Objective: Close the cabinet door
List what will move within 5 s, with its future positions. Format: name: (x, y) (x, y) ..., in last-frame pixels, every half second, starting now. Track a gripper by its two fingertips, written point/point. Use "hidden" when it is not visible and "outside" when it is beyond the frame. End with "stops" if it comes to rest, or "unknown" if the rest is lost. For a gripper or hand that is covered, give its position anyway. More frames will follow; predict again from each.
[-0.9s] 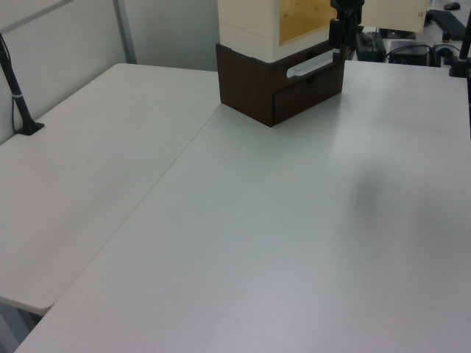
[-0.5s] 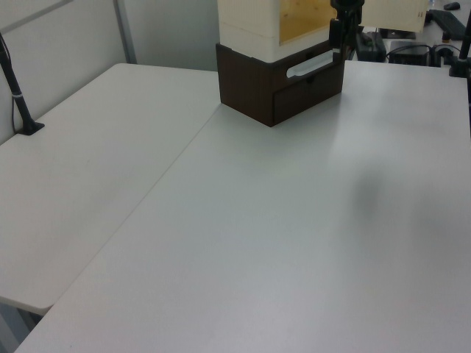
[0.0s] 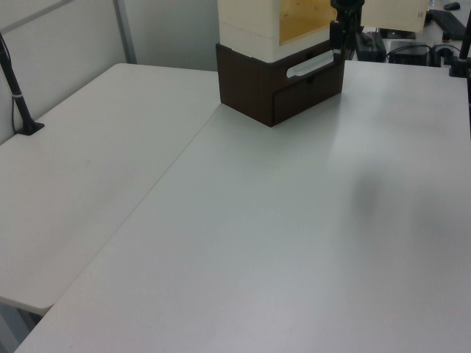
cream cabinet door with orange handle: (383, 12) (383, 12) (383, 12) (383, 12) (383, 12) (383, 12) (383, 12) (380, 14) (343, 19) (314, 18) (308, 16)
gripper: (350, 48)/(339, 62) (345, 57)/(345, 58) (350, 33)/(350, 33) outside outside outside outside outside outside outside outside

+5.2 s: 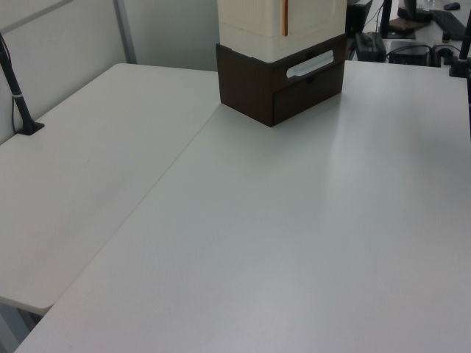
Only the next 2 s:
gripper: outside outside (330, 29)/(329, 29) (331, 50)/(331, 50) (335, 54)/(332, 58)

